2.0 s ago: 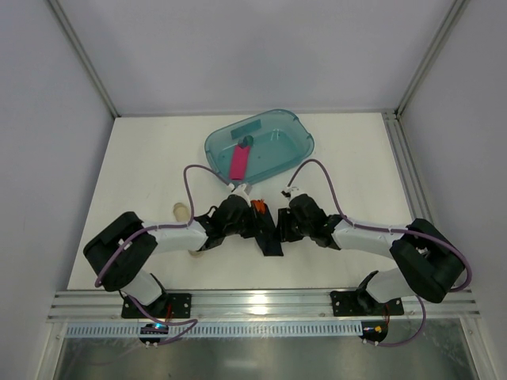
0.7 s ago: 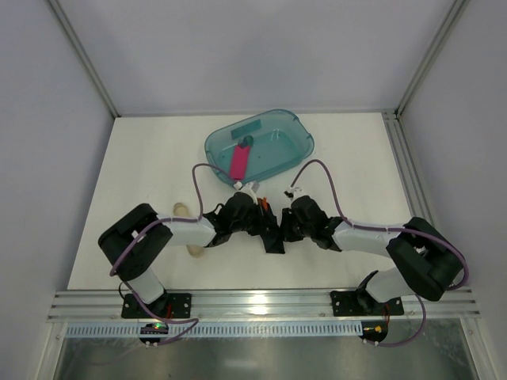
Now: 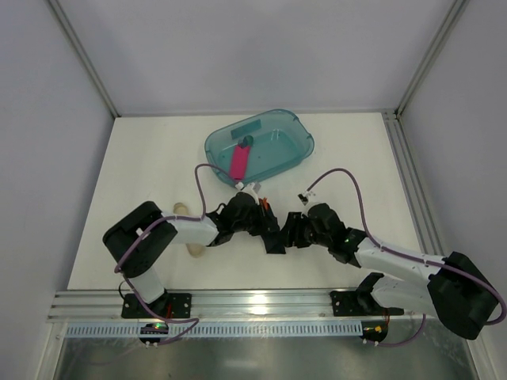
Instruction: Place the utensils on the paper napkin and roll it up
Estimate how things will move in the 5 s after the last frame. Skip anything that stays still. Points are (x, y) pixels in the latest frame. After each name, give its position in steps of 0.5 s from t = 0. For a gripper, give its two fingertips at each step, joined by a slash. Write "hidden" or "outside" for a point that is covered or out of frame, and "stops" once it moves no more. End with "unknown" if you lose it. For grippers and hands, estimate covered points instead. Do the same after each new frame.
orange plastic utensils: (269, 221) (269, 221) (272, 220) (274, 219) stops
robot's left gripper: (278, 227)/(279, 227) (280, 227)/(280, 227) (287, 221)/(290, 221) (270, 215)/(276, 214) (267, 242)/(271, 241) (271, 248)/(275, 248) (272, 248)/(276, 248) (271, 248)/(275, 248) (277, 234)/(283, 234) (282, 241)/(286, 241) (276, 245)/(281, 245)
robot's right gripper: (276, 238)/(286, 237) (272, 241)/(281, 240) (276, 240)/(276, 240) (277, 240)/(277, 240) (275, 239)/(275, 239) (276, 233)/(283, 234) (281, 222)/(290, 224) (289, 223)/(289, 223) stops

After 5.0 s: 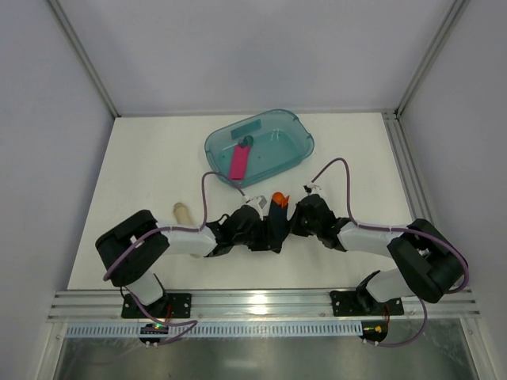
robot's left gripper: (276, 245)/(281, 245) (285, 237)/(290, 237) (276, 249)/(279, 249) (288, 228)/(292, 227) (286, 234)/(290, 233) (283, 237)/(286, 237) (281, 239)/(284, 239) (281, 239)/(283, 239) (279, 241)/(282, 241) stops
robot's right gripper: (287, 226)/(287, 226) (286, 226)/(286, 226) (285, 228)/(286, 228) (285, 230)/(286, 230) (288, 232)/(289, 232) (291, 235)/(292, 235) (288, 219)/(294, 220) (282, 222)/(291, 222) (277, 220)/(285, 219) (277, 222)/(284, 221) (279, 223)/(279, 223)

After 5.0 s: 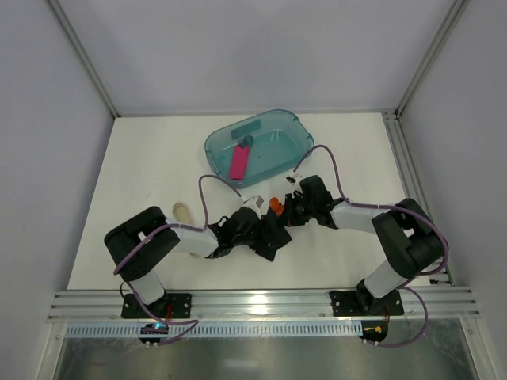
black paper napkin: (273, 236) (274, 236) (276, 231) (278, 227) (277, 227) (276, 226) (277, 227) (278, 226) (278, 219) (278, 215) (278, 215)
orange plastic utensils: (273, 223) (274, 223) (277, 218) (278, 213) (275, 213) (275, 212) (275, 214) (276, 212) (277, 206) stops
robot's left gripper: (277, 243)/(281, 242) (259, 227)/(272, 226) (250, 226)/(262, 223) (265, 223)/(274, 225) (271, 223)/(277, 225) (277, 218)/(279, 219) (279, 221)/(280, 221) (280, 219)/(280, 219) (278, 209)/(279, 210) stops
robot's right gripper: (279, 223)/(279, 223) (280, 222)/(280, 222) (281, 218)/(281, 218) (281, 213)/(282, 213) (279, 214)/(280, 214) (279, 213)/(279, 213) (279, 213)/(279, 213) (283, 208)/(288, 205) (282, 213)/(288, 210) (279, 217)/(286, 214) (281, 217)/(288, 214)

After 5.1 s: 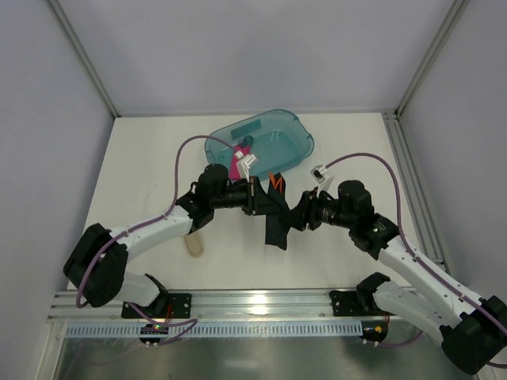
robot's right gripper: (281, 219)/(288, 215) (284, 221)/(292, 218) (283, 219)/(288, 216) (282, 225)/(285, 220) (282, 228)/(283, 226) (290, 226)/(293, 222) (302, 215)/(306, 213) (281, 215)/(287, 212) (272, 218)/(280, 213) (276, 216)/(286, 209) (275, 217)/(284, 209)

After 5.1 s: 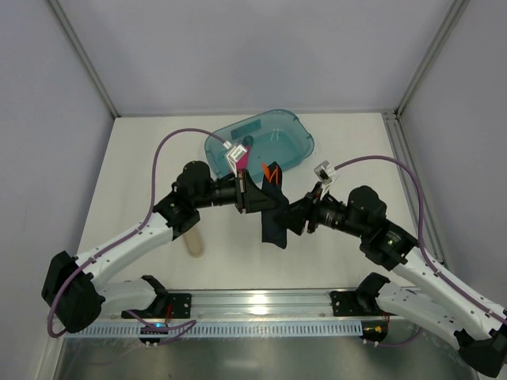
robot's right gripper: (275, 217)/(282, 209) (274, 219)/(277, 215) (278, 221)/(281, 215) (294, 215)/(301, 209) (292, 214)/(299, 209) (281, 214)/(288, 209) (280, 218)/(287, 213) (279, 220)/(284, 216) (280, 221)/(283, 217) (284, 219)/(288, 215) (292, 212)/(299, 208)

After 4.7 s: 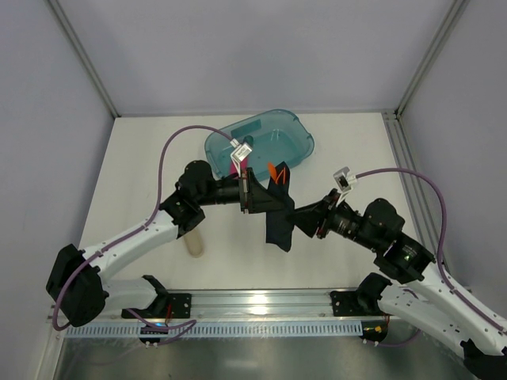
robot's right gripper: (287, 215)/(292, 211) (299, 213)/(305, 208) (287, 213)/(293, 210) (284, 213)/(289, 210) (283, 218)/(287, 215) stops

